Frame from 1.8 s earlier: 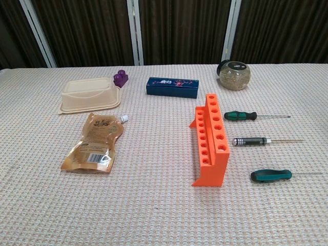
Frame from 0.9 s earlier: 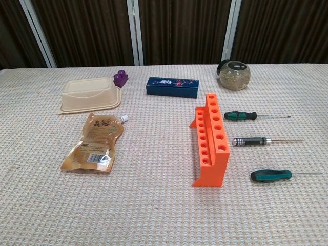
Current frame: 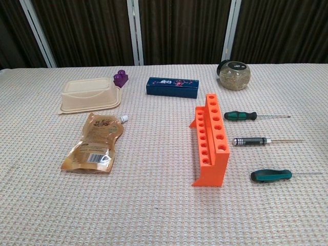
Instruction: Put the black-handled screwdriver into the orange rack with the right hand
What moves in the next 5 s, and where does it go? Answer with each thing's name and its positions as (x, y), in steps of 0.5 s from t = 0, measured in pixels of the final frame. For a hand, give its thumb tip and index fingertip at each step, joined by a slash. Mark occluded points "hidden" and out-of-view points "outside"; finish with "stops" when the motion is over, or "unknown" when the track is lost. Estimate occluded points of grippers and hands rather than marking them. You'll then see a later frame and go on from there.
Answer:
black-handled screwdriver: (260, 141) (260, 141) (260, 141) (260, 141) (260, 141) (260, 141) (261, 141) (260, 138) (258, 127) (252, 109) (244, 90)
robot hand: outside outside (290, 117)/(273, 102) (269, 136)/(255, 124) (256, 143)/(244, 132) (248, 144)/(239, 134) (244, 146)/(236, 136) (244, 145)/(237, 137) (249, 133)/(242, 124) (252, 103)/(246, 94) (254, 71)/(247, 61)

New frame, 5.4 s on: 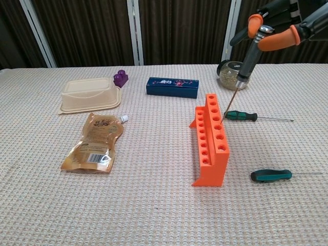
black-handled screwdriver: (245, 71) (242, 73) (240, 75) (235, 72) (236, 75) (240, 74) (241, 79) (240, 84) (235, 97) (228, 106) (226, 111)
robot hand: (260, 46)/(252, 36) (256, 49)/(248, 39) (250, 51)/(242, 43) (247, 50)/(239, 41) (248, 54)/(240, 45) (253, 53)/(245, 44) (254, 57)/(245, 47) (253, 61)/(244, 52) (247, 76)/(239, 67) (238, 87)/(232, 78) (234, 95)/(229, 87)

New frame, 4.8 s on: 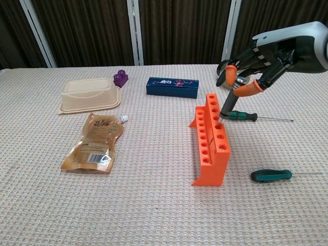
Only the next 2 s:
black-handled screwdriver: (227, 110) (224, 113) (223, 115) (221, 120) (220, 120)
robot hand: (235, 92)/(230, 85) (232, 99)/(227, 91) (229, 103)/(224, 94) (225, 103)/(217, 95) (224, 98)/(205, 84)

